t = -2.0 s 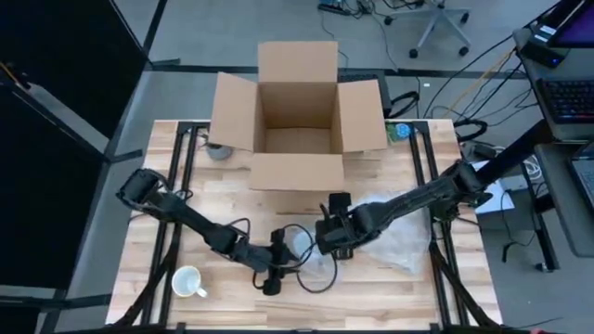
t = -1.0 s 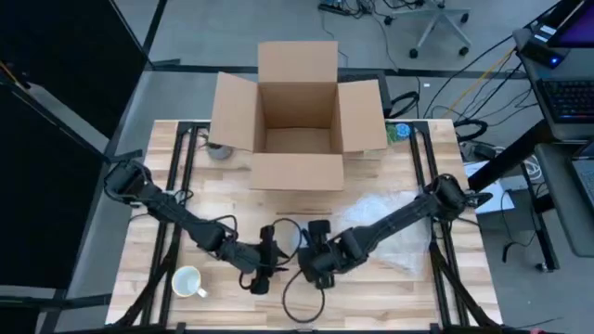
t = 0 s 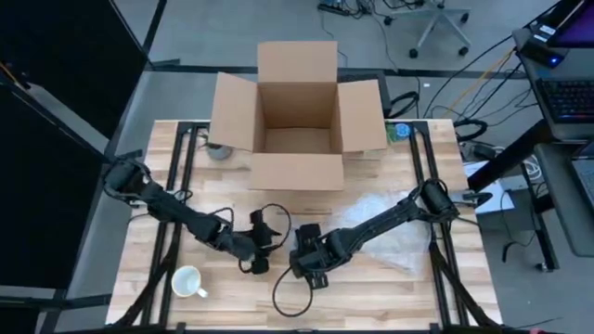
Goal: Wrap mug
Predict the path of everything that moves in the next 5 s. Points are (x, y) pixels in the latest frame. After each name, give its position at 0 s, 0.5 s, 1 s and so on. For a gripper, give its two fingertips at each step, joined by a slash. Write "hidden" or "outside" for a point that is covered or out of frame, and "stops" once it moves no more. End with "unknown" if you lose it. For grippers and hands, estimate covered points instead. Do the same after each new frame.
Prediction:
left gripper: (282, 234)/(282, 246) (295, 239)/(293, 252) (303, 242)/(300, 255) stops

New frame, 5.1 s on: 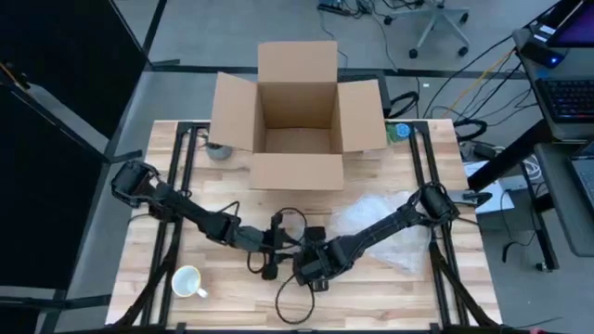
patterned mug in bubble wrap: (304, 244) (317, 245) (318, 205) (304, 104) (292, 96) (292, 124) (291, 137) stops
left gripper: (301, 243)/(298, 256) (294, 249)/(292, 262) (290, 249)/(289, 261) (292, 240)/(291, 251) stops
right gripper: (301, 246)/(303, 258) (319, 253)/(318, 267) (322, 217)/(319, 231) (302, 116)/(296, 129) (288, 104)/(283, 115) (285, 121)/(280, 132) (283, 128)/(278, 138) (282, 128)/(277, 138) (282, 125)/(274, 138) (280, 119)/(275, 131) (302, 125)/(297, 145)

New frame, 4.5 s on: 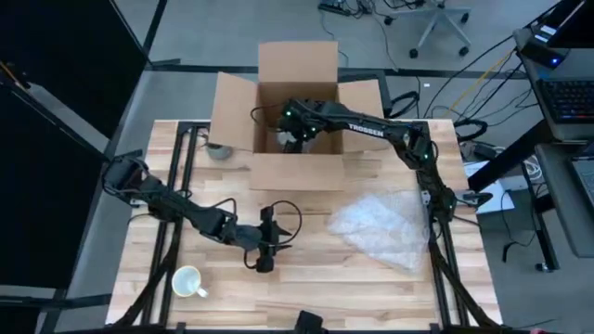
bubble wrap sheet: (386, 229) (386, 229) (386, 229) (386, 229) (386, 229) (382, 233) (375, 238) (374, 239) (374, 239) (371, 238) (362, 236)
left gripper: (291, 236)/(291, 247) (291, 236)/(291, 247) (291, 236)/(291, 247) (292, 233)/(292, 244) (292, 239)/(291, 251) (289, 249)/(287, 260) (289, 251)/(288, 262) (293, 248)/(293, 259) stops
right gripper: (280, 119)/(275, 131) (302, 125)/(297, 145) (332, 139)/(329, 160) (361, 186)/(362, 205) (368, 212)/(374, 225) (373, 214)/(377, 223) (362, 223)/(366, 231) (365, 221)/(369, 229) (378, 208)/(382, 217) (377, 202)/(379, 207) (363, 205)/(364, 208)

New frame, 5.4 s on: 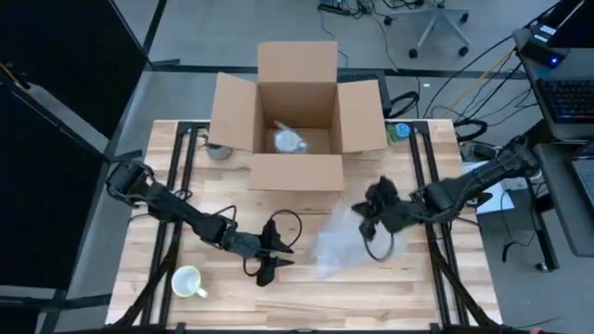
bubble wrap sheet: (355, 234) (343, 246) (330, 258) (322, 265) (321, 263) (318, 261) (315, 258) (316, 256) (320, 257) stops
left gripper: (293, 251)/(294, 263) (297, 248)/(298, 259) (300, 244)/(301, 255) (304, 242)/(305, 253) (306, 244)/(307, 251) (306, 244)/(306, 249) (306, 244)/(306, 248) (304, 244)/(304, 246) (286, 231)/(285, 232) (281, 227)/(280, 229) (281, 226)/(280, 229)
right gripper: (352, 207)/(353, 210) (339, 217)/(339, 220) (325, 227)/(326, 230) (317, 233)/(317, 236) (317, 234)/(317, 237) (318, 237)/(318, 245) (319, 241)/(319, 252) (326, 247)/(327, 255) (358, 277)/(358, 280) (377, 279)/(376, 282) (373, 271)/(369, 282)

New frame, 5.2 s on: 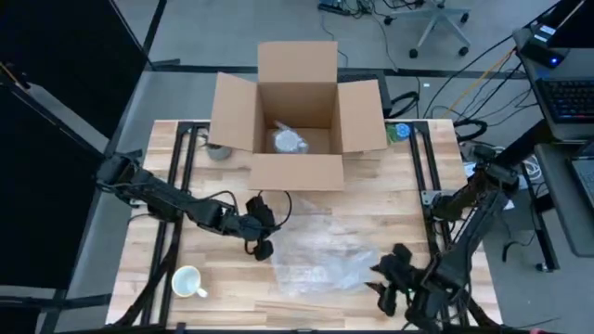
bubble wrap sheet: (320, 257) (317, 257) (316, 257) (316, 257) (319, 265) (325, 272) (330, 275) (328, 276) (322, 272) (318, 265) (320, 257)
left gripper: (281, 226)/(280, 229) (281, 228)/(280, 230) (281, 231)/(280, 233) (281, 231)/(280, 233) (272, 229)/(271, 232) (266, 228)/(265, 231) (265, 228)/(265, 231) (265, 229)/(265, 231) (263, 232)/(262, 235) (258, 240)/(257, 243) (257, 244)/(256, 247)
right gripper: (369, 268)/(365, 283) (342, 277)/(342, 293) (342, 278)/(343, 289) (342, 263)/(342, 268) (366, 284)/(366, 287) (394, 295)/(393, 299) (412, 291)/(410, 297) (399, 286)/(393, 298) (358, 277)/(353, 290) (332, 263)/(332, 269) (331, 263)/(331, 269)

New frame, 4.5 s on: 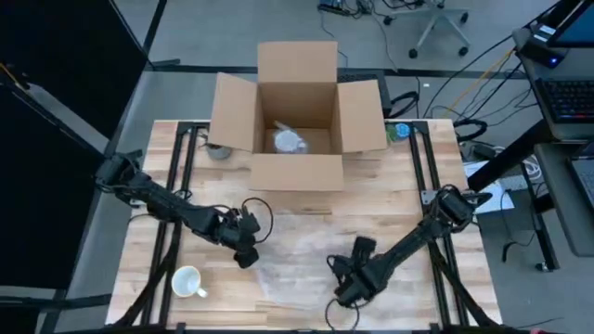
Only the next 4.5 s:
bubble wrap sheet: (318, 265) (320, 257) (321, 249) (322, 244) stops
left gripper: (258, 240)/(257, 243) (257, 244)/(256, 247) (257, 247)/(255, 251) (256, 242)/(255, 250) (257, 225)/(255, 241) (236, 230)/(234, 244) (217, 246)/(214, 259) (197, 263)/(194, 274) (186, 271)/(184, 278) (186, 270)/(185, 274)
right gripper: (332, 263)/(332, 269) (331, 263)/(331, 269) (330, 263)/(329, 269) (327, 260)/(325, 269) (322, 251)/(316, 267) stops

